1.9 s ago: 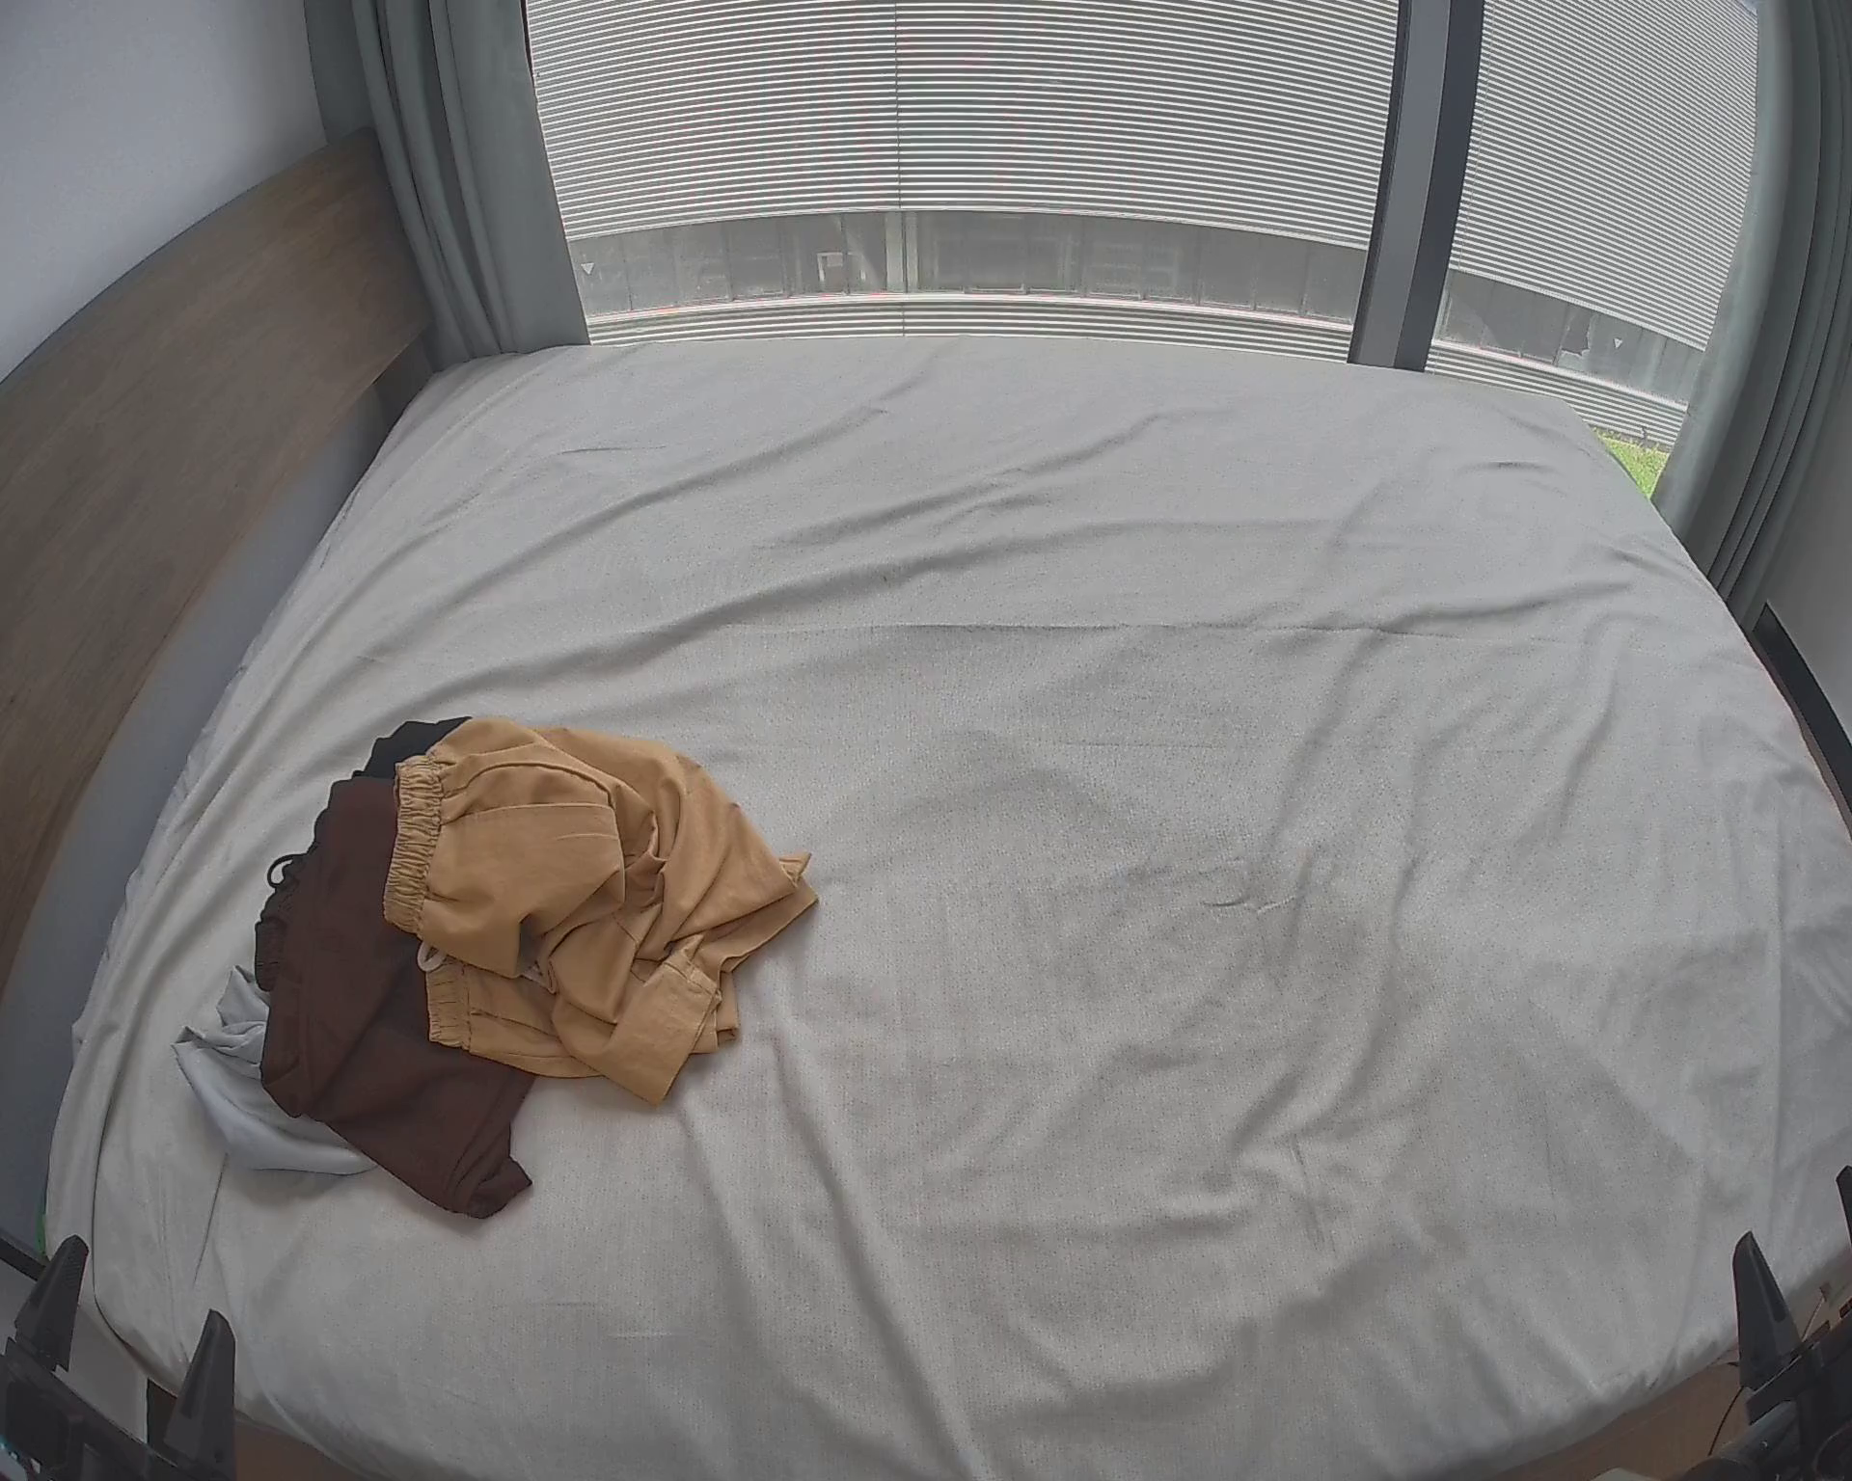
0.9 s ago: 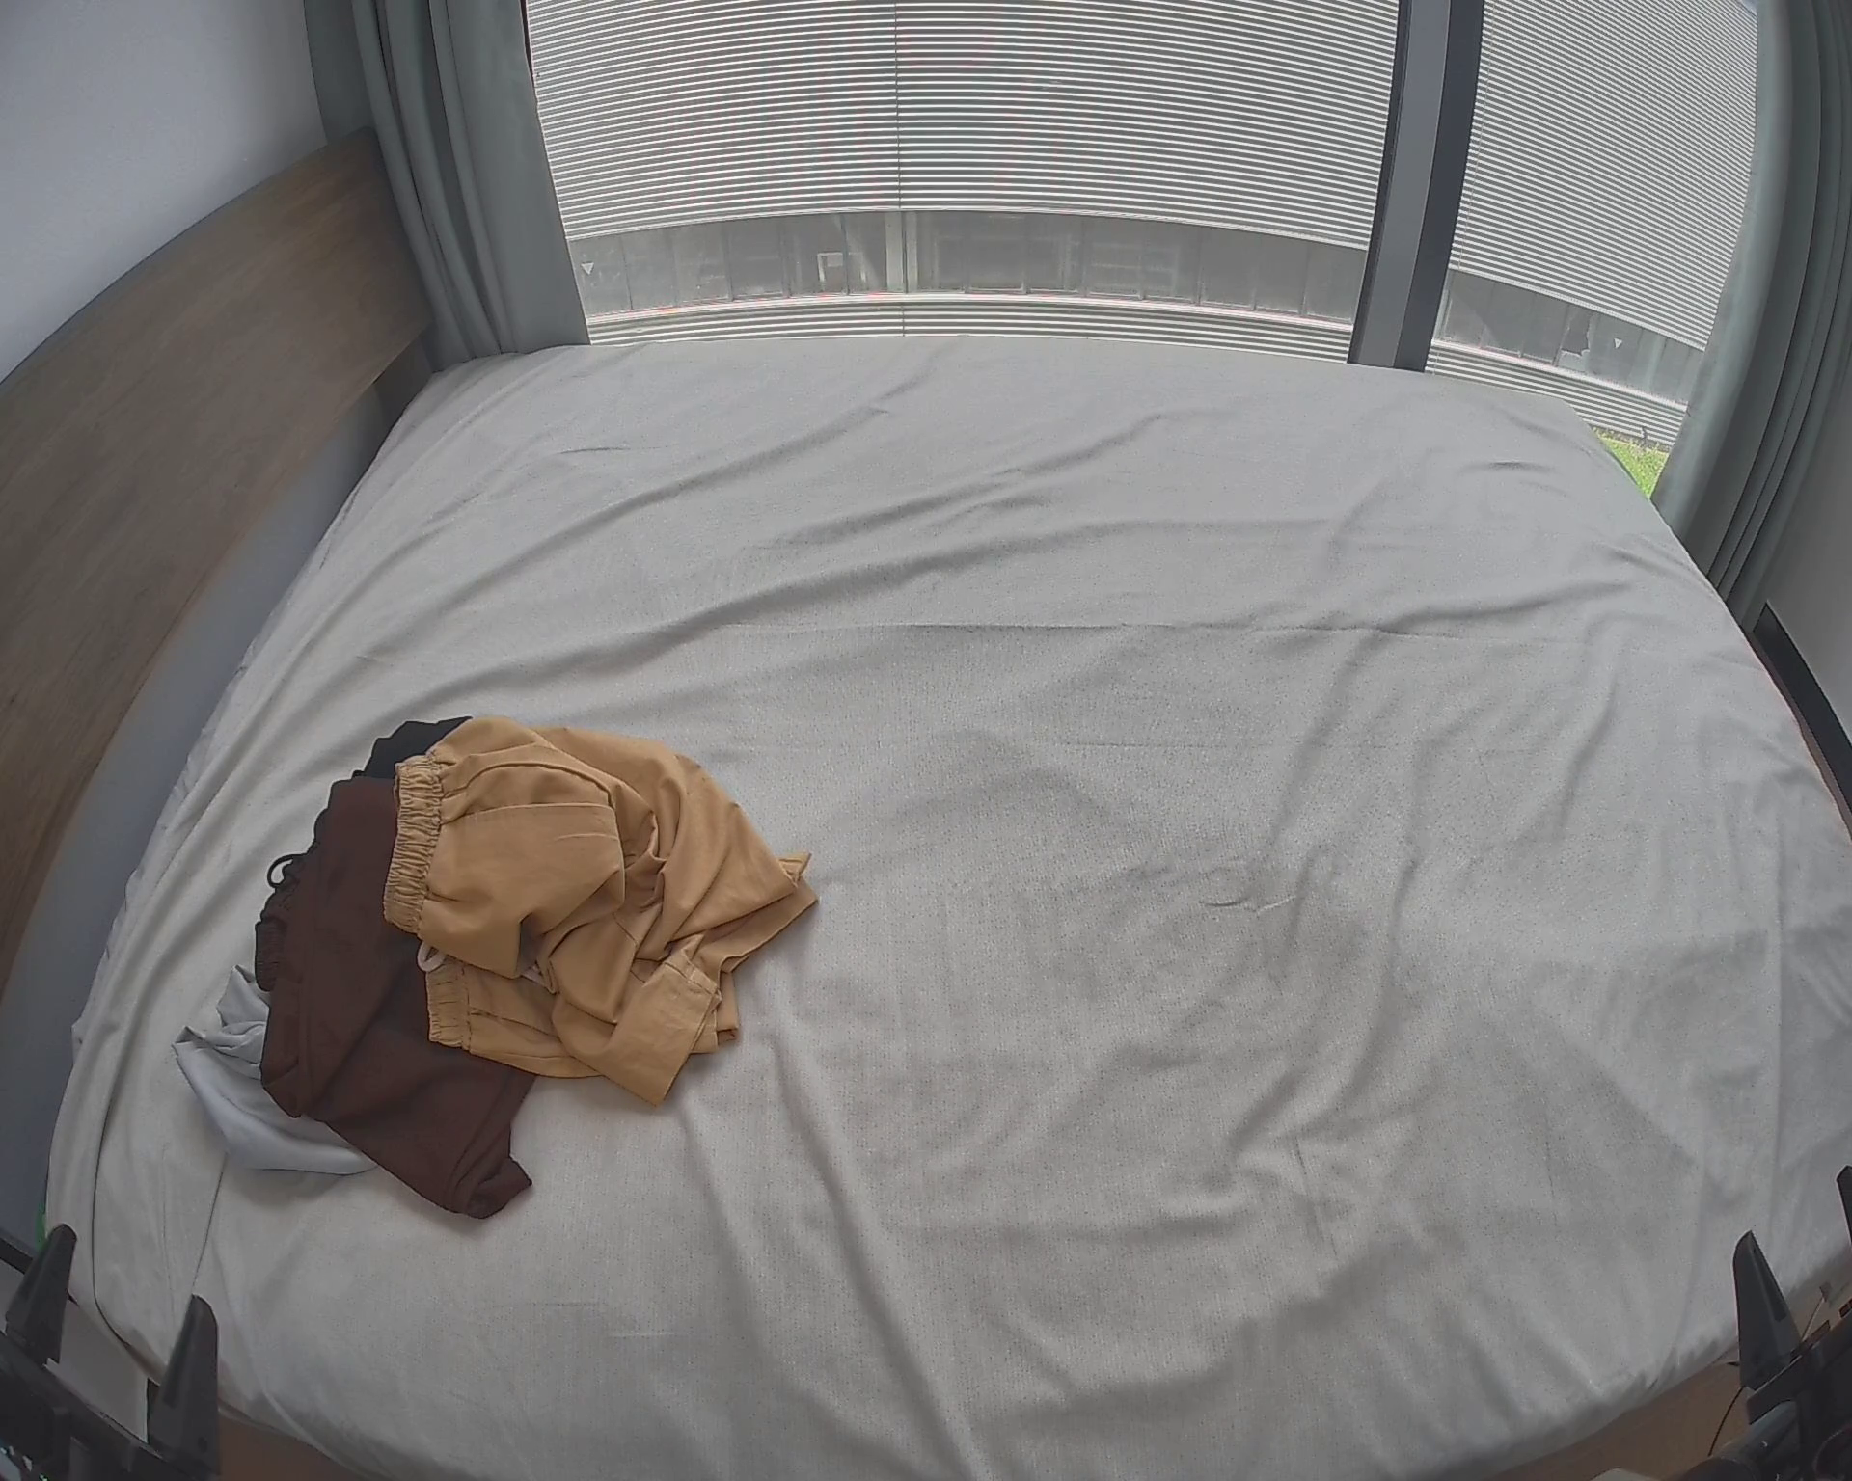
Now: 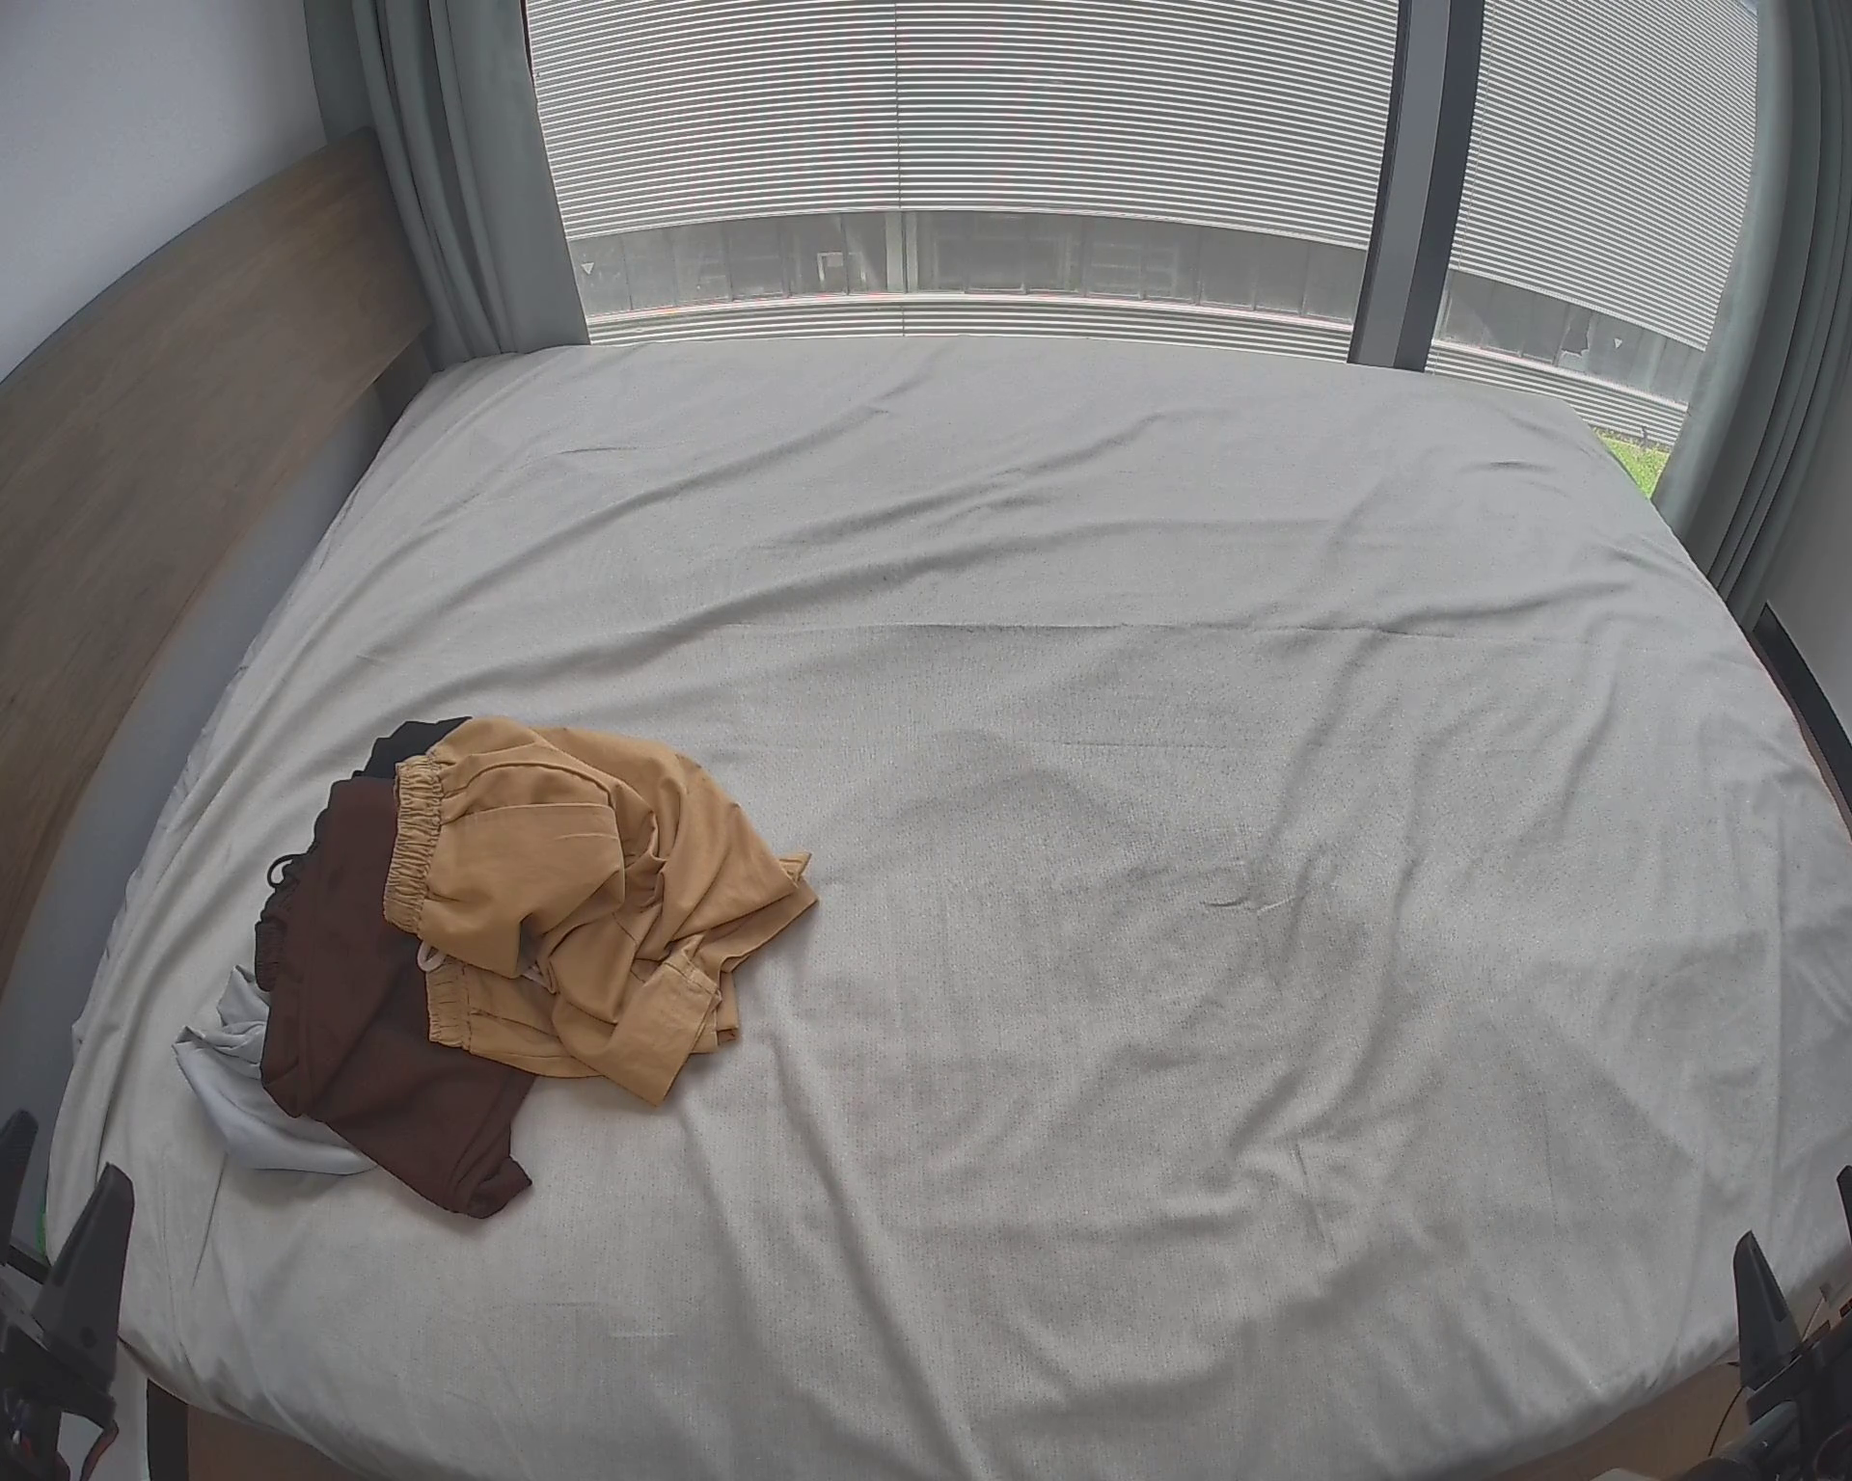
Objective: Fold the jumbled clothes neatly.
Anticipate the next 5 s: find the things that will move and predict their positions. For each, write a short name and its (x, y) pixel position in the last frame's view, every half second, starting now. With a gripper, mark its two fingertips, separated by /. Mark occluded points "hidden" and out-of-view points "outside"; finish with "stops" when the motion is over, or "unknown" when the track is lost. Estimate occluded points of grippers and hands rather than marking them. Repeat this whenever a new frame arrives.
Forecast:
robot's left gripper: (29, 1116)/(116, 1175) (45, 951)/(121, 964) (135, 844)/(227, 811) (217, 834)/(318, 779) (295, 836)/(398, 782) (314, 851)/(408, 794) (348, 863)/(437, 805) (372, 842)/(456, 782) (411, 823)/(489, 765) (436, 822)/(512, 769) (473, 805)/(491, 793)

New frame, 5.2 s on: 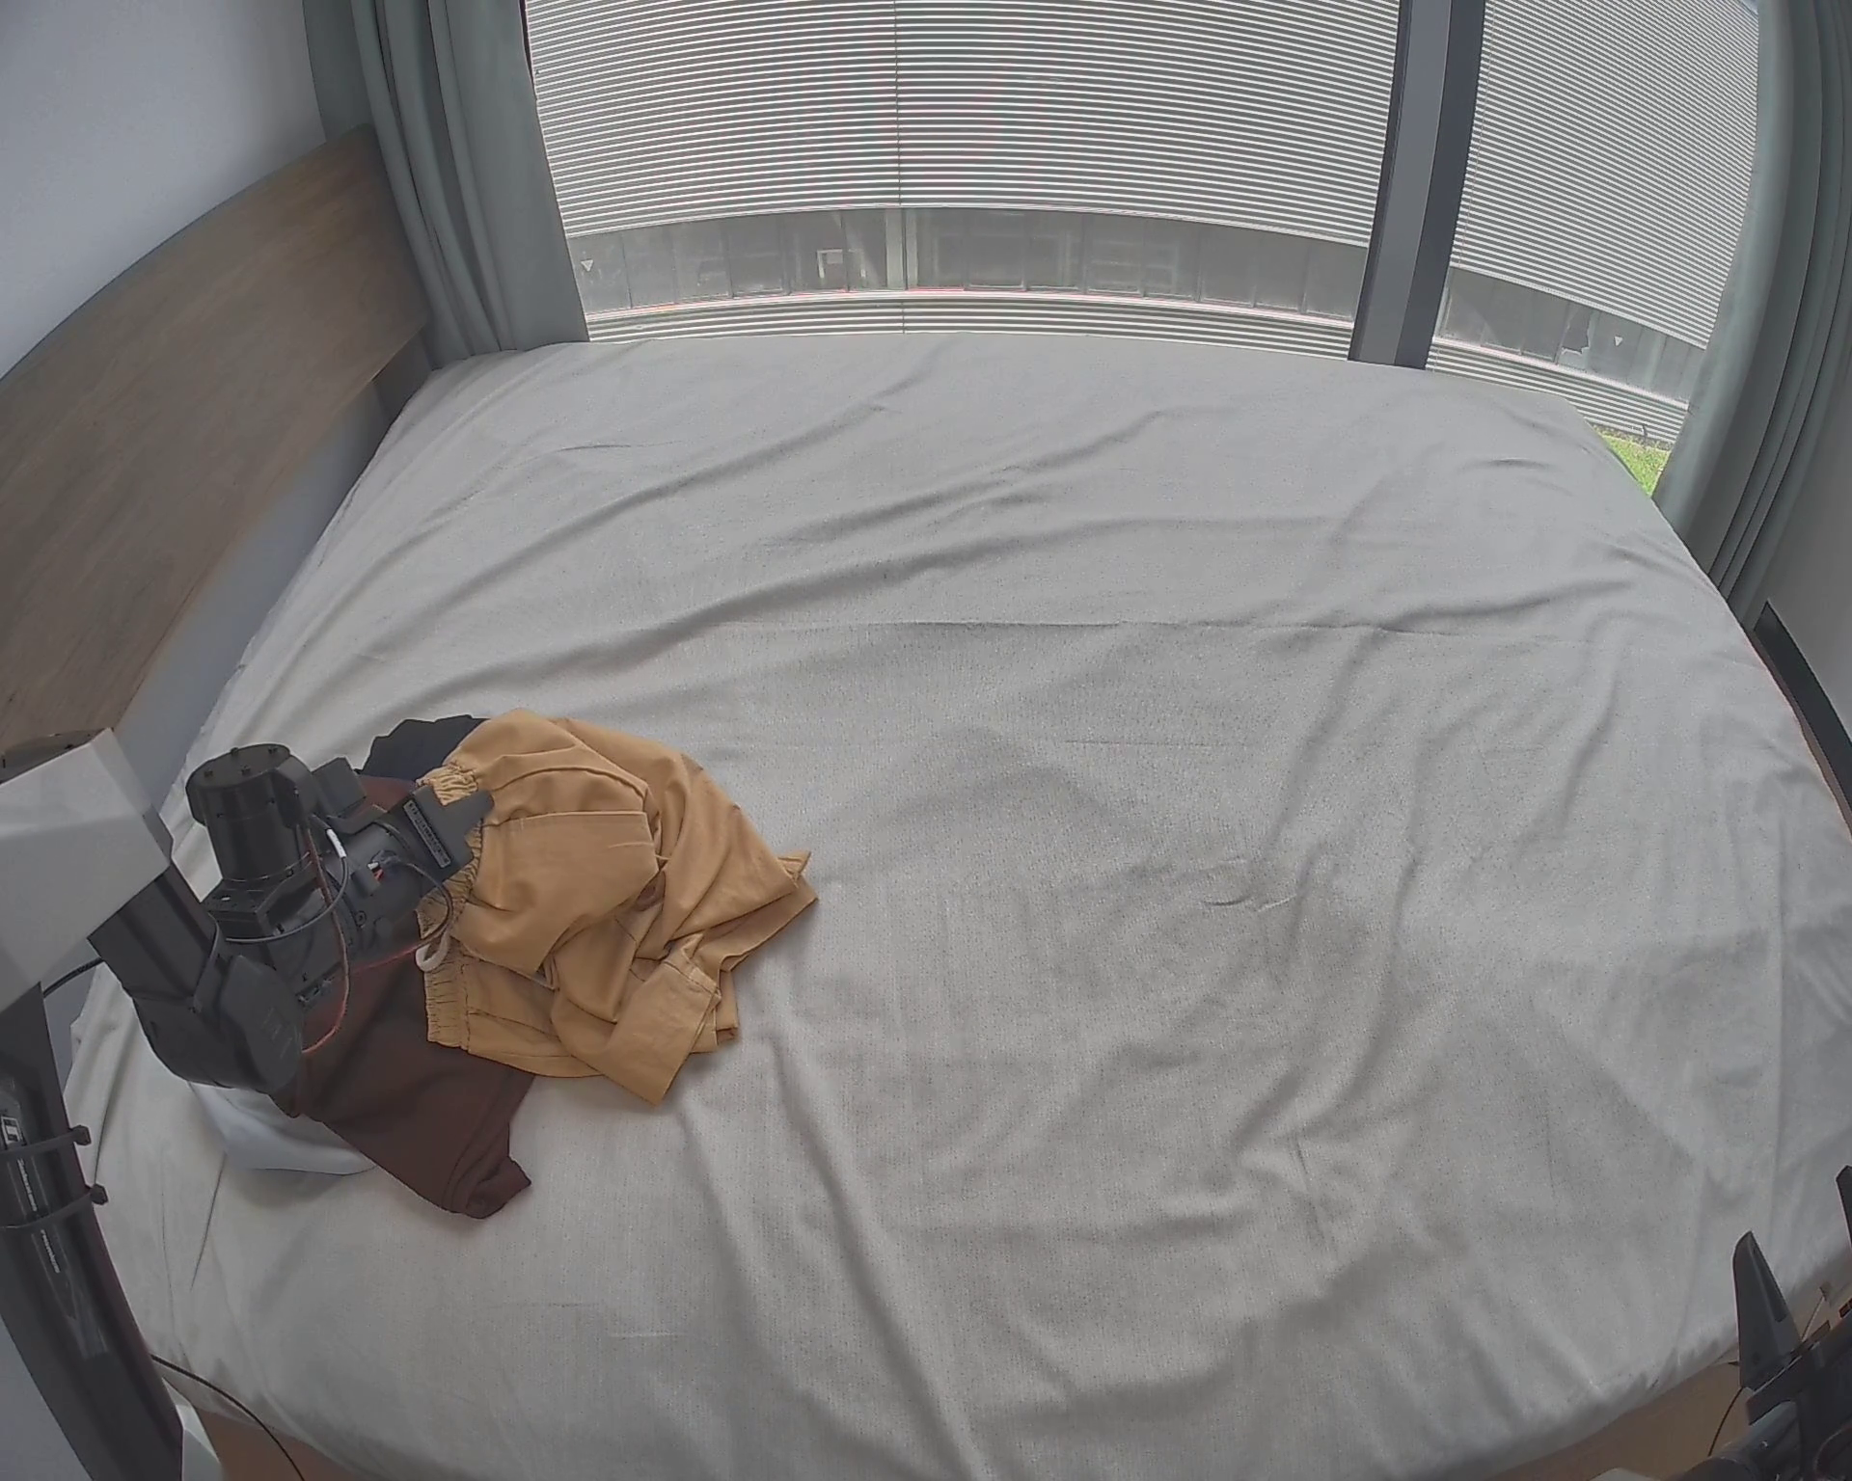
tan drawstring shorts: (599, 900) (601, 900) (605, 900) (609, 900) (614, 896) (623, 894) (637, 883) (651, 865) (697, 842) (805, 824) (927, 846)
robot's left gripper: (481, 801)/(485, 797) (479, 788)/(486, 781) (484, 836)/(551, 780) (518, 818)/(522, 815) (527, 771)/(531, 768) (600, 762)/(604, 759) (613, 750)/(616, 748) (614, 660)/(613, 652) (613, 492)/(607, 480) (704, 413)/(698, 399) (875, 413)/(869, 398)

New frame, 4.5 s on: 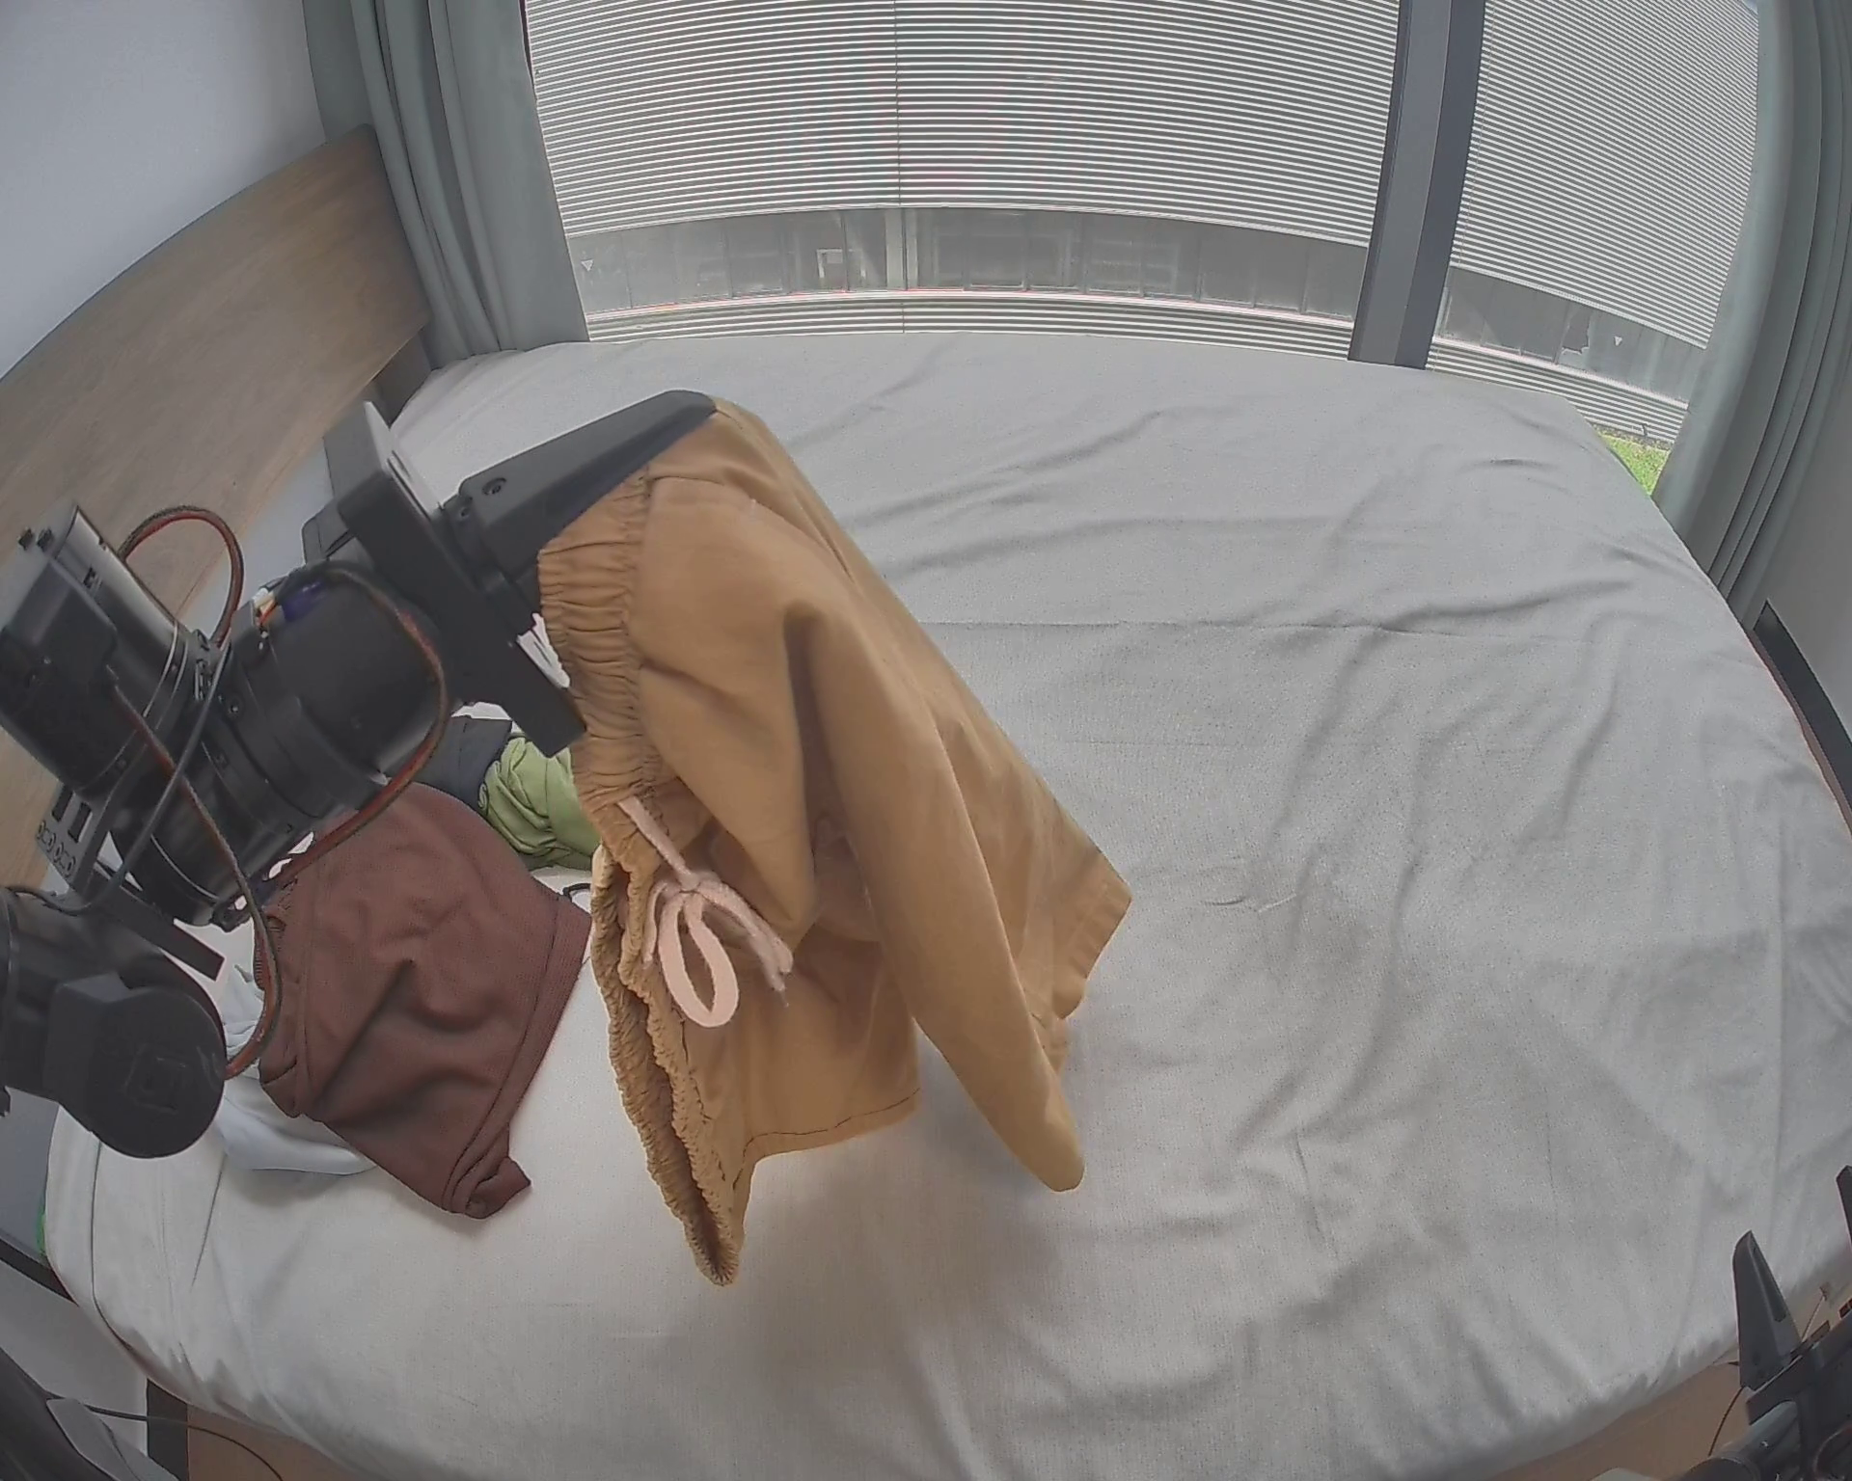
tan drawstring shorts: (805, 824) (927, 846) (1049, 867) (1100, 888) (1044, 909) (988, 930) (940, 948) (903, 961) (882, 971) stops
robot's left gripper: (704, 413)/(698, 399) (875, 413)/(869, 398) (1096, 442)/(1092, 427) (1325, 380)/(1321, 361) (1247, 402)/(1243, 387) (960, 543)/(960, 534) (792, 590)/(793, 584) (720, 595)/(722, 590) (695, 631)/(696, 627) (688, 675)/(690, 672) (676, 701)/(678, 699)
robot's right gripper: (1753, 1228)/(1846, 1167) (1753, 1228)/(1846, 1167) (1753, 1228)/(1846, 1167) (1753, 1228)/(1846, 1167) (1753, 1228)/(1846, 1167) (1753, 1228)/(1846, 1167) (1753, 1228)/(1846, 1166) (1753, 1228)/(1847, 1166) (1753, 1228)/(1846, 1167) (1841, 1153)/outside (1800, 973)/(1834, 940)

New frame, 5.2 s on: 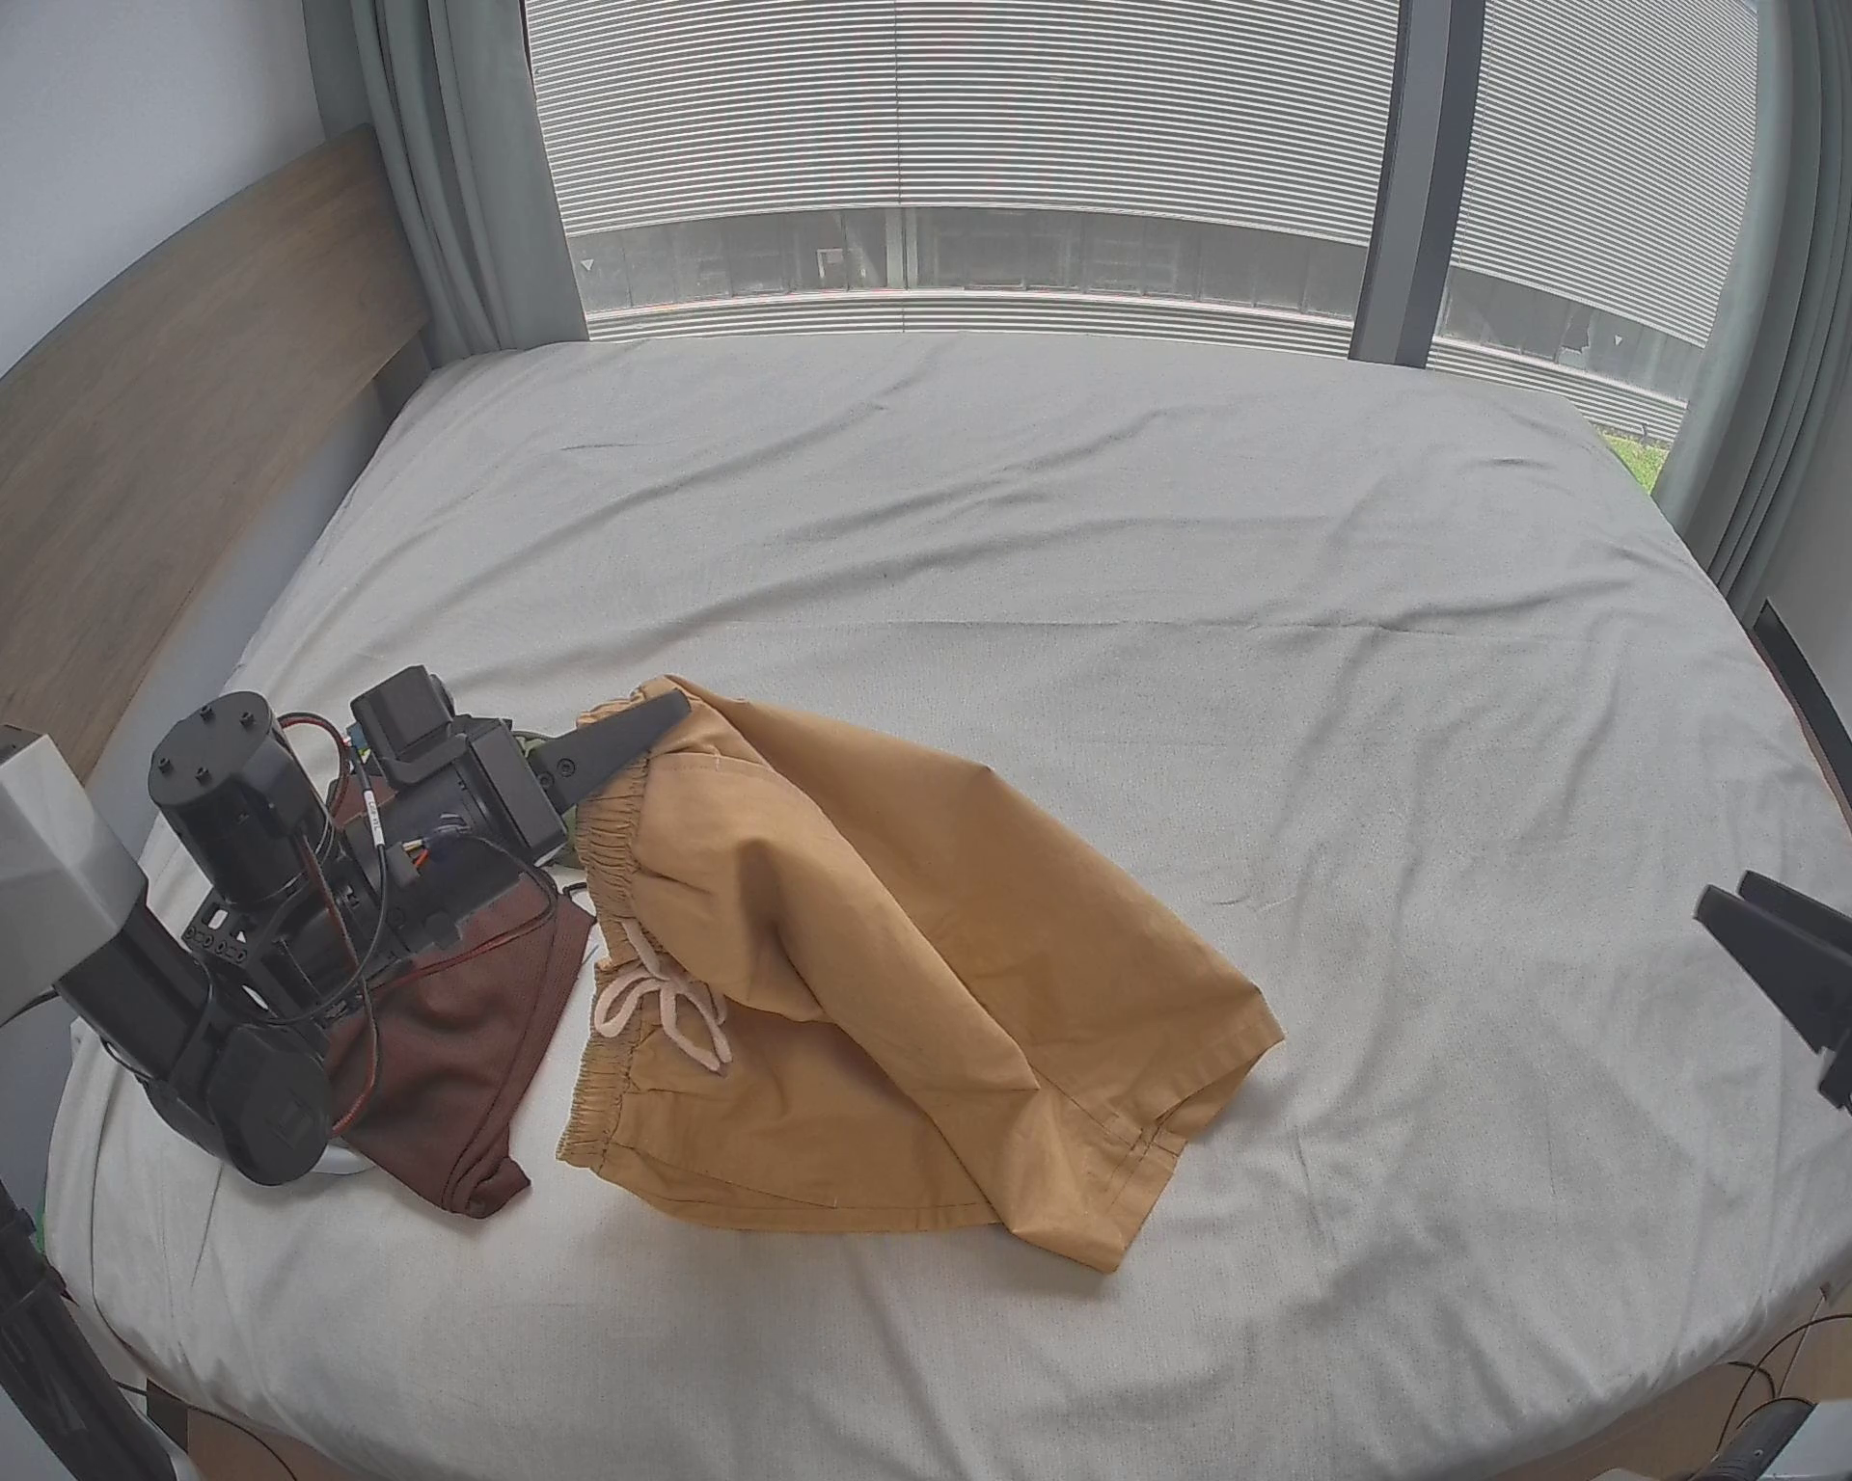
robot's left gripper: (674, 703)/(676, 701) (673, 706)/(676, 703) (680, 719)/(682, 716) (683, 720)/(685, 718) (683, 720)/(685, 718) (683, 720)/(686, 717) (685, 719)/(687, 716) (694, 748)/(697, 746) (693, 777)/(696, 775) stops
robot's right gripper: (1716, 883)/(1753, 869) (1422, 855)/(1501, 857) (1247, 958)/(1337, 969) (1165, 1033)/(1254, 1052) (1119, 1102)/(1210, 1118) (1086, 1104)/(1175, 1125) (1062, 1083)/(1146, 1103) (1117, 1068)/(1120, 1069) (1205, 980)/(1207, 982) (1168, 1041)/(1173, 1044) (1099, 1062)/(1166, 1099)

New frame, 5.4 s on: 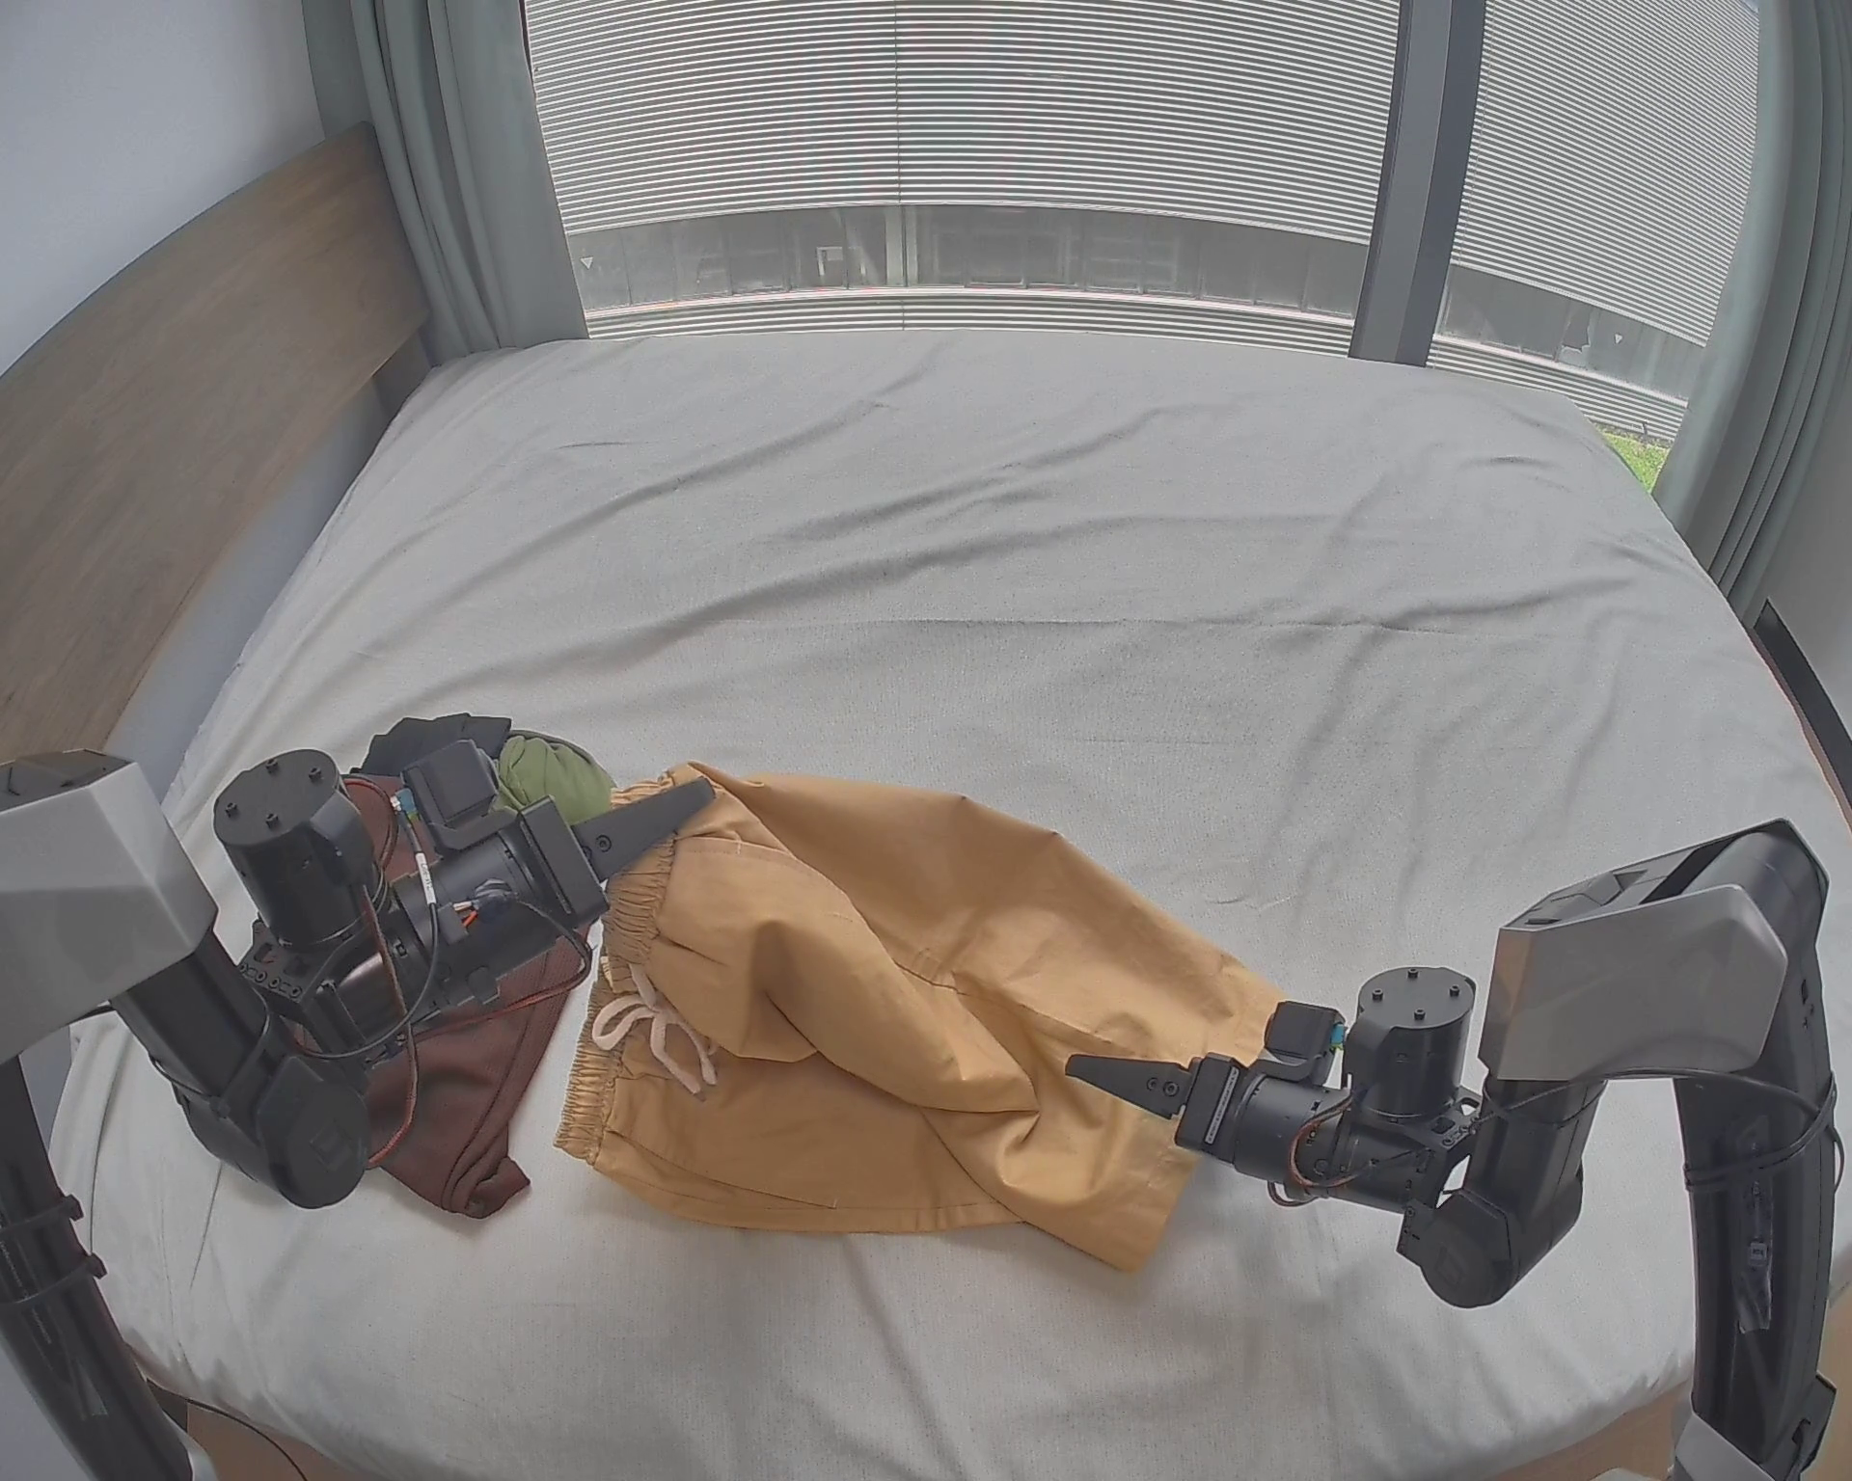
tan drawstring shorts: (891, 1012) (891, 1012) (893, 1006) (906, 986) (923, 964) (938, 954) (948, 945) (959, 933) (978, 914) stops
robot's left gripper: (700, 790)/(703, 788) (701, 789)/(704, 787) (701, 789)/(704, 787) (690, 760)/(693, 758) (672, 726)/(675, 724) (662, 731)/(665, 729) (652, 744)/(655, 742) (629, 739)/(632, 737) (631, 745)/(634, 742) (651, 762)/(654, 759) (632, 743)/(634, 741)
robot's right gripper: (1076, 1058)/(1144, 1092) (1076, 1039)/(1142, 1073) (1117, 1047)/(1120, 1049) (1195, 931)/(1198, 934) (1263, 809)/(1265, 811) (1299, 770)/(1301, 772) (1344, 731)/(1345, 734) (1374, 711)/(1376, 713) (1428, 674)/(1429, 677) (1469, 660)/(1470, 663) (1462, 668)/(1464, 670)

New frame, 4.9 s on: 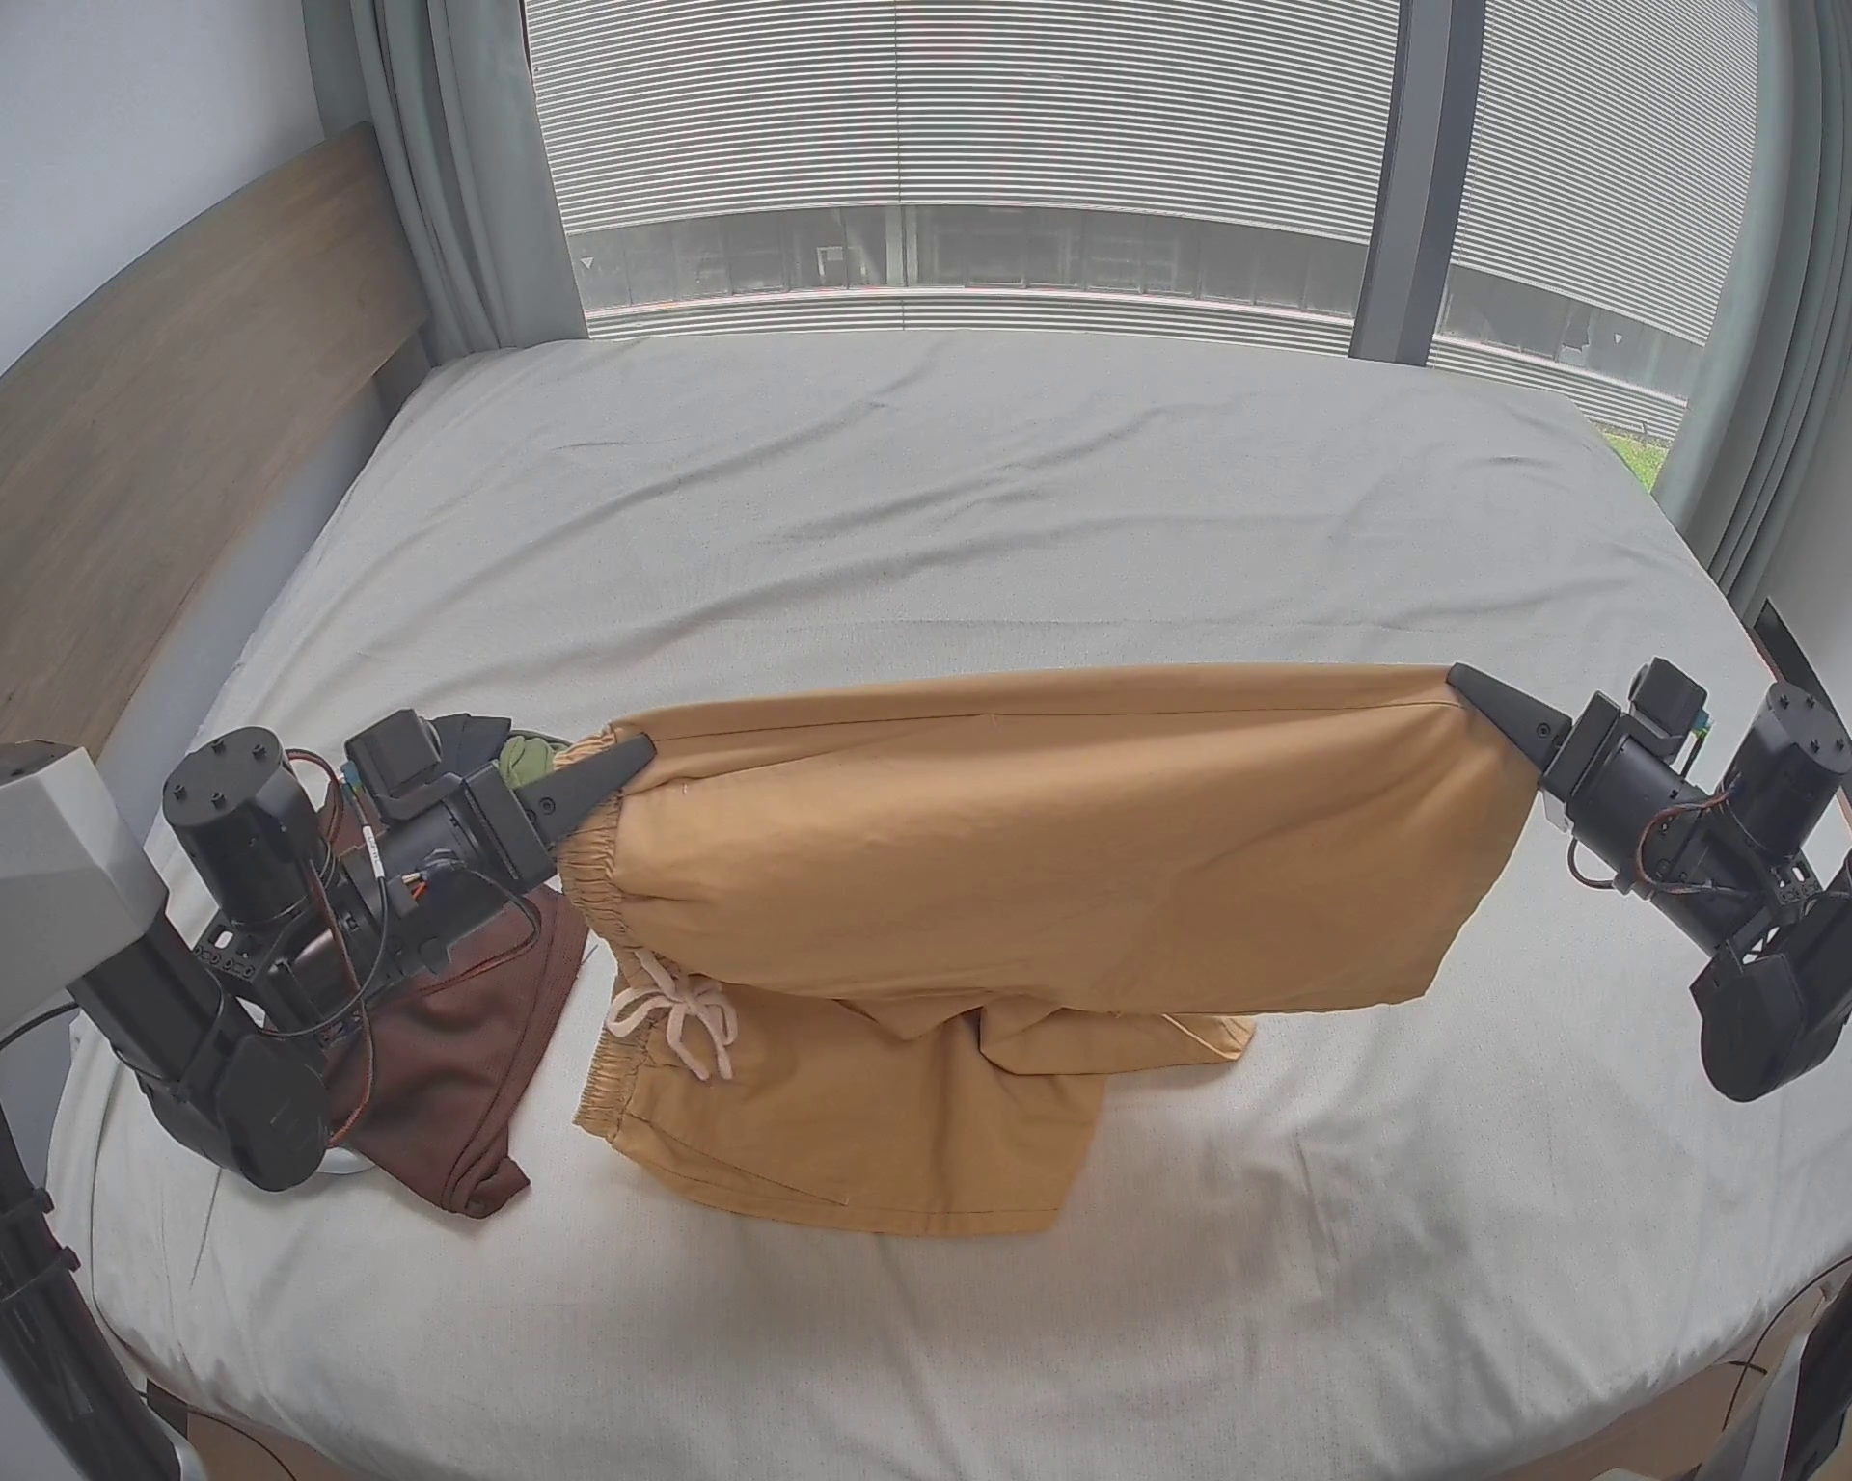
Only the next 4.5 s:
tan drawstring shorts: (995, 914) (975, 905) (968, 893) (966, 888) (964, 888) (964, 888) (938, 914) (919, 937) stops
robot's left gripper: (632, 744)/(635, 742) (607, 689)/(610, 686) (622, 652)/(626, 649) (639, 635)/(642, 632) (648, 628)/(651, 625) (656, 639)/(659, 637) (643, 664)/(701, 615) (644, 697)/(707, 642) (591, 733)/(672, 689) (604, 800)/(679, 771)
robot's right gripper: (1465, 666)/(1466, 669) (1409, 672)/(1410, 674) (1348, 651)/(1349, 653) (1333, 638)/(1334, 640) (1317, 631)/(1319, 633) (1308, 631)/(1310, 633) (1301, 600)/(1336, 632) (1313, 696)/(1358, 721) (1302, 798)/(1357, 813) (1274, 881)/(1331, 899)

